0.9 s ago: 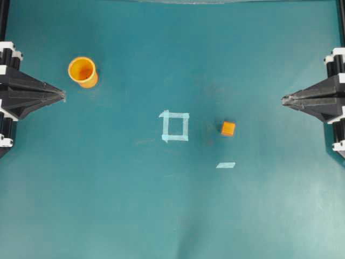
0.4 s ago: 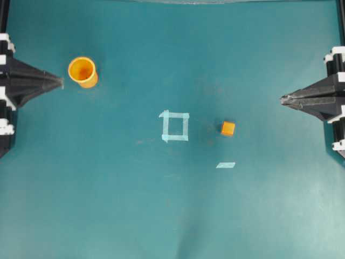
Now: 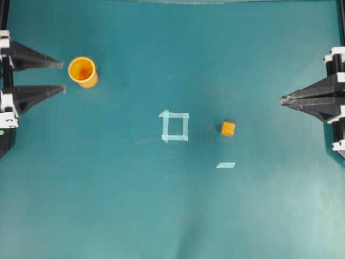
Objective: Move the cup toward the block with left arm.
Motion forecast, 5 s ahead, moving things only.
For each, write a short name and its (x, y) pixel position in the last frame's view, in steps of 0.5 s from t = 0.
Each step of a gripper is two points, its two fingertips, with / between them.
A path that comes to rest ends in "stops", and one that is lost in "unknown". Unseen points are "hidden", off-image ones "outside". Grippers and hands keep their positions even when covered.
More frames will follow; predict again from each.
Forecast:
orange cup: (83, 72) (83, 72) (83, 72) (83, 72) (84, 70) (85, 67) (87, 62) (110, 72) (146, 88) (191, 107) (217, 115)
left gripper: (63, 65)/(65, 89) (65, 56)/(72, 88) (67, 52)/(78, 76) (67, 65)/(79, 86) (76, 65)/(88, 85) (85, 65)/(97, 83) (89, 61)/(100, 79) (111, 73)/(121, 91) (145, 87)/(153, 106) (189, 104)/(193, 124) (214, 112)/(216, 133)
right gripper: (280, 99)/(280, 103) (280, 99)/(280, 103) (280, 99)/(280, 103) (277, 100)/(278, 104) (276, 101)/(277, 105) (276, 102)/(276, 106) (274, 103)/(274, 107) stops

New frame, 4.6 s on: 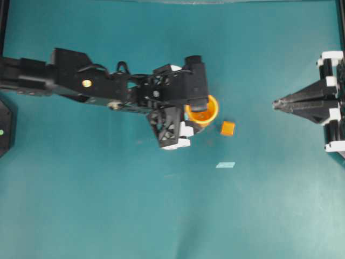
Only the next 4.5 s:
orange cup: (202, 111) (221, 117) (241, 122) (240, 115) stops
left gripper: (199, 108)/(203, 128) (219, 114)/(220, 134) (238, 119)/(238, 140) (237, 112)/(237, 133) stops

